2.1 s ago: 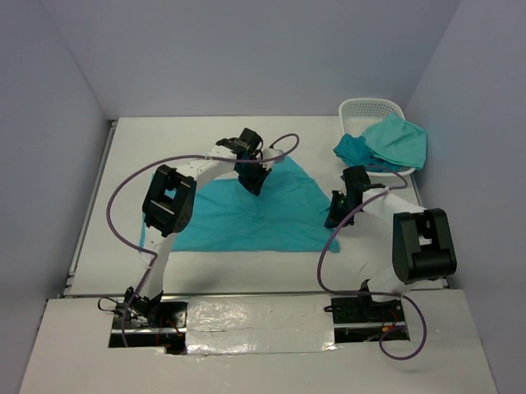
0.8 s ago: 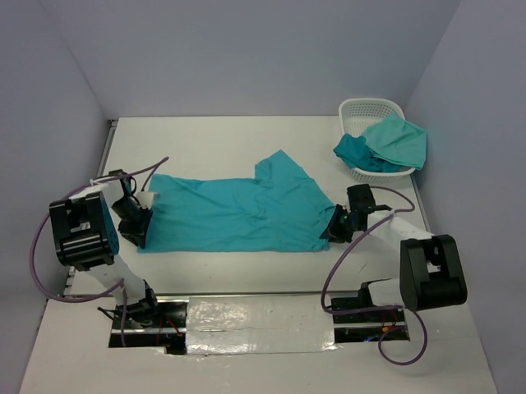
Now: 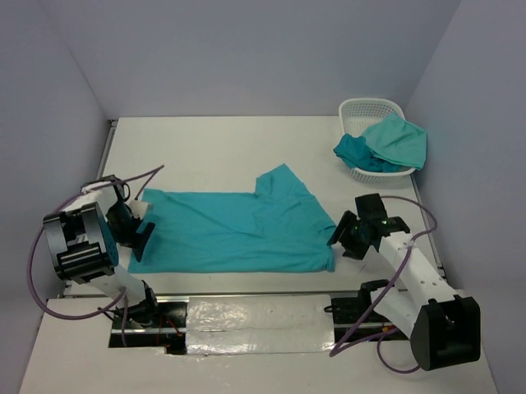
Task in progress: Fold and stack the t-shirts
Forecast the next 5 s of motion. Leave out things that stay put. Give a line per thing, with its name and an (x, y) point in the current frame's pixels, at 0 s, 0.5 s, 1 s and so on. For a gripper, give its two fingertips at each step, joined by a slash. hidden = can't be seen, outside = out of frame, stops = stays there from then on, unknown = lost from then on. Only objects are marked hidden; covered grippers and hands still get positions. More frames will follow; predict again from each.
teal t-shirt: (241, 229) (241, 229) (241, 229) (241, 229) (239, 230) (236, 232) (236, 232) (236, 232) (236, 235) (235, 241) (235, 243)
robot's left gripper: (115, 254)/(139, 260) (114, 180)/(132, 182) (134, 185)/(155, 186) (143, 187)/(155, 188) (152, 192)/(152, 192) (147, 195)/(147, 195) (139, 185)/(154, 186) (149, 190)/(149, 190) (149, 203)/(149, 203) (141, 227)/(141, 227) (139, 227)/(139, 227)
robot's right gripper: (328, 243)/(342, 253) (272, 145)/(287, 146) (276, 163)/(289, 164) (284, 167)/(287, 167) (285, 177)/(285, 177) (299, 185)/(299, 185) (287, 189)/(287, 189) (288, 188)/(288, 188) (302, 198)/(302, 198) (315, 233)/(315, 233) (315, 244)/(315, 244)

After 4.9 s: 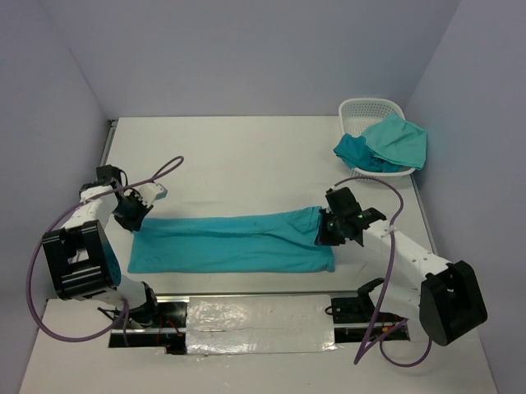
teal t-shirt: (235, 243) (235, 243) (236, 243) (236, 243) (235, 244) (233, 245) (233, 245) (234, 245) (231, 237) (227, 220) (225, 213)
robot's left gripper: (139, 228)/(139, 228) (140, 235)/(142, 237) (124, 220)/(137, 240) (121, 214)/(137, 232) (121, 214)/(137, 232) (122, 216)/(139, 233) (123, 215)/(139, 232) (121, 199)/(140, 209) (134, 218)/(146, 223) (140, 223)/(140, 223) (139, 227)/(139, 227)
robot's right gripper: (316, 242)/(316, 242) (309, 246)/(318, 247) (277, 210)/(291, 208) (270, 215)/(282, 215) (276, 223)/(276, 223) (269, 245)/(269, 245) (259, 257)/(273, 252) (293, 205)/(308, 207) (308, 213)/(309, 213) (280, 145)/(292, 147) (289, 164)/(289, 164)

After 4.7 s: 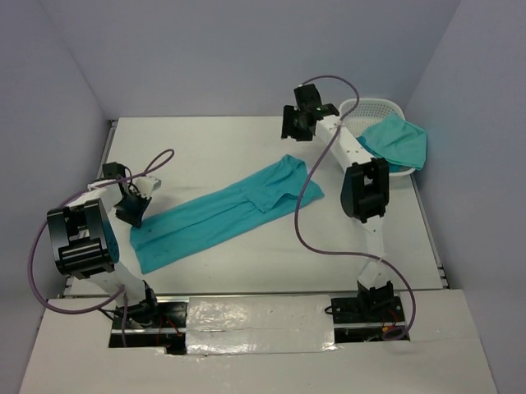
teal t-shirt: (225, 213) (225, 213) (225, 214) (224, 215) (222, 215) (222, 213) (227, 204) (231, 195) stops
robot's left gripper: (139, 225)/(139, 225) (138, 227)/(138, 227) (138, 227)/(138, 227) (138, 228)/(138, 228) (138, 228)/(138, 228) (137, 234)/(148, 240) (131, 211)/(150, 222) (145, 216)/(160, 226) (138, 218)/(152, 225) stops
robot's right gripper: (283, 137)/(297, 139) (278, 184)/(278, 184) (282, 203)/(282, 203) (285, 188)/(294, 191) (303, 196)/(316, 204) (302, 189)/(302, 189) (288, 141)/(288, 141) (300, 107)/(316, 117) (246, 179)/(267, 183) (188, 270)/(208, 276) (188, 257)/(203, 266)

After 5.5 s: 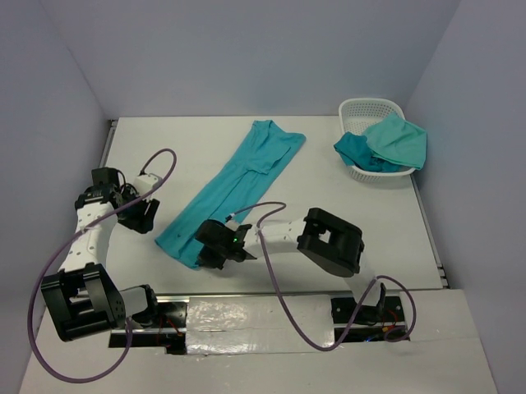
teal t-shirt: (232, 195) (244, 211) (252, 211) (253, 209) (254, 205) (258, 193) (263, 178) (267, 172) (266, 169) stops
robot's left gripper: (138, 220)/(152, 227) (170, 216)/(178, 225) (204, 243)/(199, 256) (215, 275)/(201, 284) (218, 282)/(218, 282) (231, 227)/(231, 227) (240, 184)/(240, 184) (246, 176)/(246, 176) (243, 168)/(243, 168) (232, 149)/(240, 156) (227, 140)/(234, 145)
robot's right gripper: (199, 264)/(199, 264) (242, 286)/(242, 286) (252, 283)/(262, 286) (253, 284)/(264, 287) (261, 289)/(262, 289) (275, 240)/(275, 240) (279, 182)/(279, 182) (289, 166)/(289, 166) (286, 164)/(286, 164) (285, 147)/(293, 151) (271, 167)/(271, 167)

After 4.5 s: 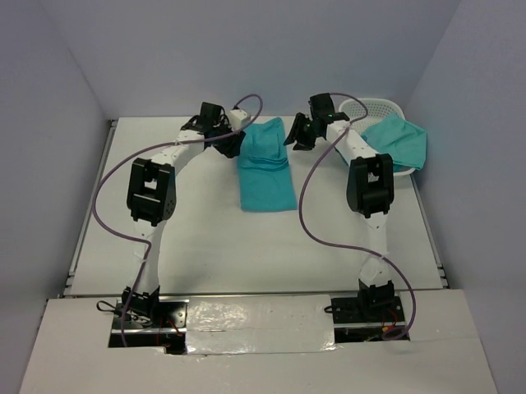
teal t-shirt: (265, 166) (265, 166) (265, 166) (265, 166) (265, 166) (265, 166) (265, 166) (265, 166) (265, 167) (265, 179) (262, 200)
robot's left gripper: (231, 147)/(240, 154) (226, 142)/(234, 147) (212, 153)/(220, 157) (212, 153)/(220, 158) (211, 155)/(220, 159) (217, 158)/(222, 164) (250, 203)/(245, 219) (250, 202)/(247, 212) (249, 206)/(249, 206) (243, 214)/(243, 214) (230, 243)/(230, 243)
robot's right gripper: (285, 145)/(293, 149) (268, 169)/(268, 169) (259, 169)/(259, 169) (262, 176)/(262, 176) (261, 158)/(261, 158) (273, 147)/(280, 148) (286, 193)/(298, 196) (283, 198)/(294, 202) (286, 208)/(290, 209) (291, 218)/(291, 218) (286, 252)/(286, 252)

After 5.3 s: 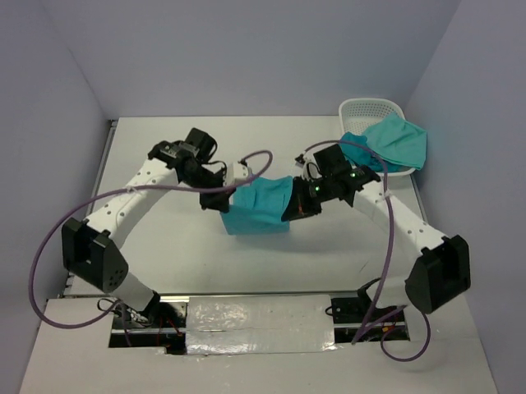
teal t-shirt: (258, 205) (261, 200) (264, 194) (265, 192) (264, 192) (262, 195) (262, 195) (250, 189) (209, 172) (168, 156) (140, 142)
robot's left gripper: (228, 211)/(228, 211) (237, 174)/(237, 174) (240, 170)/(240, 170) (220, 141)/(237, 153) (263, 188)/(263, 188) (249, 210)/(249, 210) (255, 160)/(262, 166) (225, 200)/(243, 203) (241, 199)/(241, 199) (168, 168)/(168, 168) (116, 152)/(116, 152)
robot's right gripper: (283, 219)/(283, 219) (287, 186)/(287, 186) (288, 176)/(288, 176) (291, 150)/(301, 154) (266, 166)/(266, 166) (277, 171)/(277, 171) (287, 157)/(291, 158) (291, 178)/(300, 181) (296, 178)/(305, 181) (301, 175)/(311, 177) (301, 170)/(311, 171)

